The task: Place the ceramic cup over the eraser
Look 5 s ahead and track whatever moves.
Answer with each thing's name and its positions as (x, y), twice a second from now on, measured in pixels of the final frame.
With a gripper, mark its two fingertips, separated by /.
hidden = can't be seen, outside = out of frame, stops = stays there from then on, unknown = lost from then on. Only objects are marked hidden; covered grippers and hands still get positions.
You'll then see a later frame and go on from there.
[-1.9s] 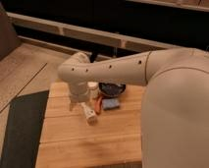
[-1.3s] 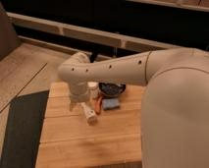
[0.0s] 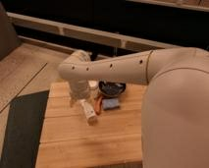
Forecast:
white ceramic cup: (93, 90) (93, 90) (93, 90) (93, 90) (93, 90) (93, 90) (93, 90) (93, 90) (90, 88) (99, 81) (94, 60)
robot's right gripper: (73, 106)/(93, 104) (79, 78)/(99, 74) (81, 78)/(100, 75) (91, 76)/(109, 75) (90, 80)/(106, 81) (90, 83)/(105, 82) (86, 83)/(101, 82) (86, 86)/(97, 85) (88, 83)/(92, 83) (95, 71)/(100, 69) (86, 52)/(92, 50)

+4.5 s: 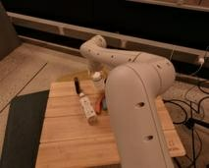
white ceramic cup: (99, 81) (94, 60) (88, 54) (80, 57) (73, 63) (73, 67) (73, 68) (73, 69) (75, 70) (76, 72) (76, 73)
robot's right gripper: (95, 71)/(100, 69) (86, 52)/(92, 50) (83, 49)/(89, 47) (75, 53)/(81, 51) (68, 59)/(73, 56) (68, 62)/(73, 60) (68, 64)/(74, 62) (69, 66)/(74, 64) (70, 66)/(76, 64) (72, 67)/(77, 66) (73, 69)/(78, 67)

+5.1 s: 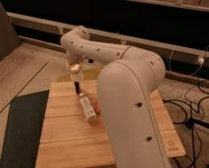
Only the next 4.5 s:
white ceramic cup: (76, 73) (75, 73) (75, 74) (76, 75) (78, 78) (77, 80) (77, 82) (77, 84) stops
robot's right gripper: (73, 69)/(78, 67) (71, 69)/(76, 67) (71, 69)/(76, 67) (71, 71)/(76, 69) (75, 75)/(79, 73) (72, 77)/(76, 76) (72, 80)/(77, 79) (74, 80)/(78, 78) (75, 81)/(79, 79) (72, 82)/(81, 78)

